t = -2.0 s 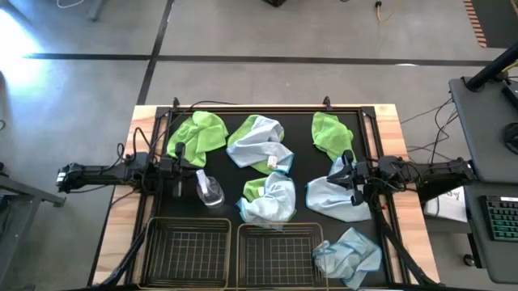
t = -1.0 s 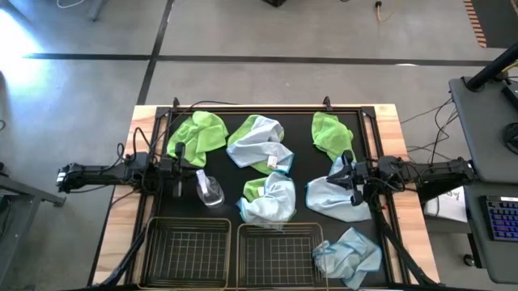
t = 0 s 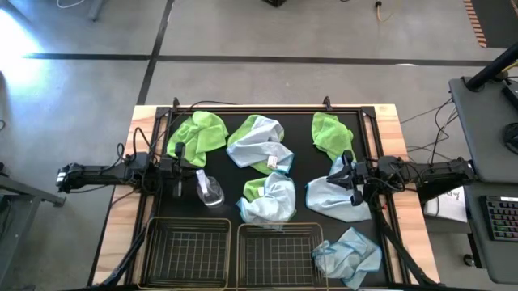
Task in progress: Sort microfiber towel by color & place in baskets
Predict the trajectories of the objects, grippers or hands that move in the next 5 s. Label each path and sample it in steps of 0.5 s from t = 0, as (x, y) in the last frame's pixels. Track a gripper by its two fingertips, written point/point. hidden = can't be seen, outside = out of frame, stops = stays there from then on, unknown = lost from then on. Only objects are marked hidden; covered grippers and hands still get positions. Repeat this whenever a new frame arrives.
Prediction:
right gripper: (326, 180)/(326, 178) (326, 180)/(326, 178) (326, 180)/(326, 178) (326, 180)/(326, 178) (326, 181)/(326, 177) (326, 180)/(327, 176) (328, 177)/(328, 172) (329, 174)/(330, 169) (327, 173)/(328, 170) stops

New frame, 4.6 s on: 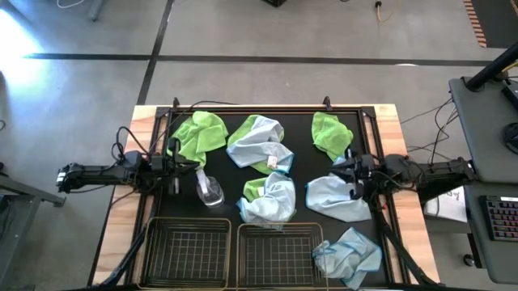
left gripper: (200, 162)/(200, 165) (200, 162)/(200, 165) (200, 162)/(200, 165) (200, 162)/(200, 165) (200, 162)/(200, 164) (200, 162)/(200, 164) (200, 162)/(200, 164) (200, 162)/(200, 164) (200, 162)/(200, 164) (189, 152)/(189, 154) (190, 133)/(190, 136)
right gripper: (328, 170)/(328, 167) (328, 170)/(328, 167) (328, 170)/(328, 167) (328, 170)/(328, 167) (328, 170)/(328, 167) (328, 170)/(328, 167) (328, 170)/(328, 167) (328, 168)/(328, 166) (329, 161)/(329, 158) (333, 156)/(333, 154) (332, 144)/(332, 141)

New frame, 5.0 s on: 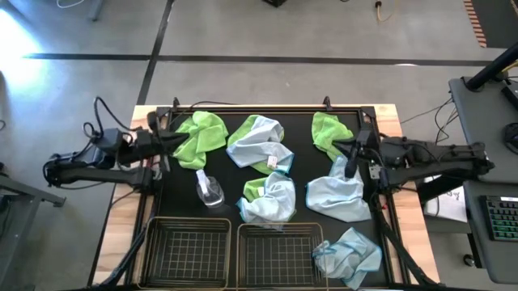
green microfiber towel: (333, 137) (333, 137) (333, 137) (333, 137) (333, 137) (333, 137) (333, 137) (333, 139) (332, 140) (331, 138) (326, 126)
right gripper: (332, 144)/(332, 141) (332, 146)/(333, 141) (332, 145)/(334, 138) (331, 142)/(336, 133) (330, 139)/(337, 127) (327, 141)/(338, 125) (325, 145)/(338, 128) (326, 144)/(334, 132) (327, 140)/(330, 136) (327, 137)/(329, 133) (326, 120)/(327, 117)

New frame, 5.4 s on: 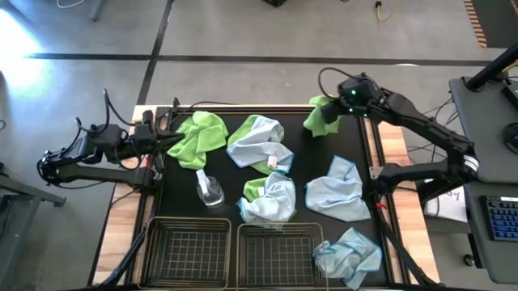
green microfiber towel: (323, 116) (303, 136) (292, 162) (288, 195) (284, 228) (283, 248) (277, 240) (273, 233) (275, 242) (277, 254) (278, 259)
right gripper: (325, 107)/(326, 103) (310, 123)/(311, 120) (298, 159)/(297, 157) (299, 193)/(297, 191) (299, 227)/(297, 224) (298, 244)/(296, 242) (286, 233)/(284, 230) (279, 226)/(278, 221) (279, 219)/(278, 211) (279, 203)/(278, 193) (277, 174)/(277, 162)

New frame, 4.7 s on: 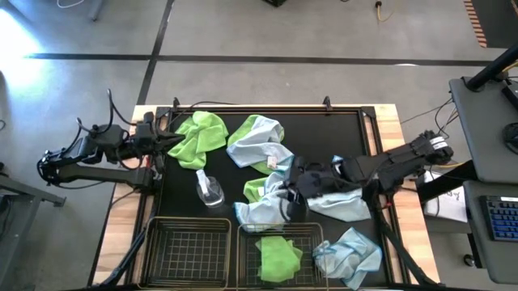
right gripper: (279, 196)/(278, 186) (275, 158)/(277, 146) (276, 147)/(281, 131) (275, 152)/(282, 135) (274, 155)/(280, 138) (274, 158)/(280, 142) (274, 157)/(280, 145) (276, 155)/(279, 148) (276, 153)/(278, 150) (270, 148)/(271, 144) (254, 140)/(255, 137)

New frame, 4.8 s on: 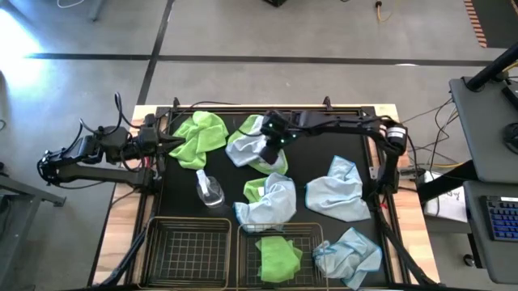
light blue towel with tag: (253, 145) (246, 150) (242, 153) (239, 156) (239, 155) (241, 155) (242, 157) (243, 158) (248, 152) stops
left gripper: (186, 139)/(186, 141) (189, 140)/(189, 142) (199, 143)/(199, 145) (210, 146)/(210, 148) (215, 156)/(215, 159) (218, 166)/(218, 169) (220, 125)/(210, 141) (225, 128)/(222, 139) (233, 138)/(230, 149) (240, 144)/(236, 156) (243, 145)/(240, 156)
right gripper: (261, 140)/(262, 137) (244, 139)/(244, 137) (239, 140)/(240, 137) (235, 140)/(235, 138) (236, 138)/(236, 136) (239, 138)/(239, 135) (241, 140)/(241, 137) (242, 141)/(242, 139) (245, 130)/(245, 128) (246, 127)/(246, 124) (244, 133)/(244, 130)

